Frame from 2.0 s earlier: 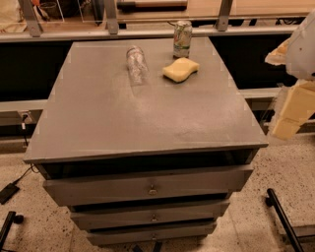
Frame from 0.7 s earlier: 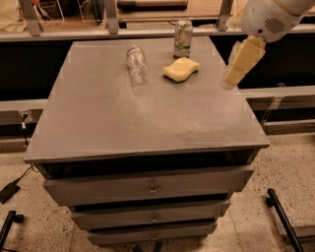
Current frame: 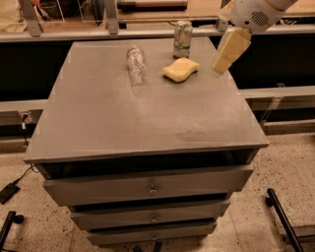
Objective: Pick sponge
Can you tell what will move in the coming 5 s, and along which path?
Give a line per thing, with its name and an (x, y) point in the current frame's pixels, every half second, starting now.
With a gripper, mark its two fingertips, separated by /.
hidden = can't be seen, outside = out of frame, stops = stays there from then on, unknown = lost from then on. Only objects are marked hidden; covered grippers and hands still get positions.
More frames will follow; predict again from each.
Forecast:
robot gripper with yellow fingers: (215, 75)/(219, 15) (209, 78)/(225, 26) (202, 78)/(229, 35) (197, 75)/(229, 40) (192, 71)/(224, 40) (188, 71)/(217, 43) (182, 77)/(208, 51) (179, 78)/(205, 53) (177, 78)/(203, 56) (177, 77)/(199, 57) (176, 72)/(188, 60)

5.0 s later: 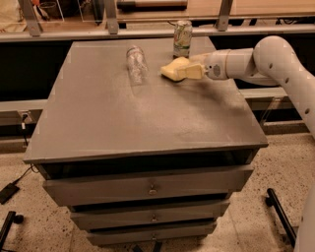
yellow sponge: (179, 69) (176, 69) (174, 67) (182, 76) (185, 78) (185, 78) (185, 78) (185, 78) (185, 78) (184, 78) (183, 75)
robot gripper with yellow fingers: (176, 72)/(188, 60) (176, 71)/(185, 61) (176, 68)/(183, 60) (185, 55)/(189, 51) (190, 51)/(192, 48) (192, 55)/(194, 51) (193, 66)/(195, 62) (187, 79)/(200, 62) (186, 89)/(206, 63) (187, 92)/(205, 69) (187, 85)/(195, 73)

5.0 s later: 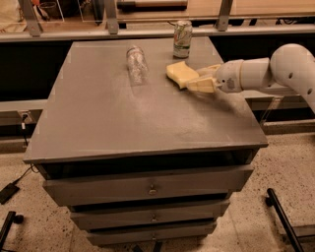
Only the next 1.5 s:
yellow sponge: (183, 75) (180, 71) (181, 62) (180, 62)
robot gripper with yellow fingers: (187, 85)/(195, 73) (185, 81)/(194, 69) (187, 73)/(195, 62) (187, 73)/(194, 61)

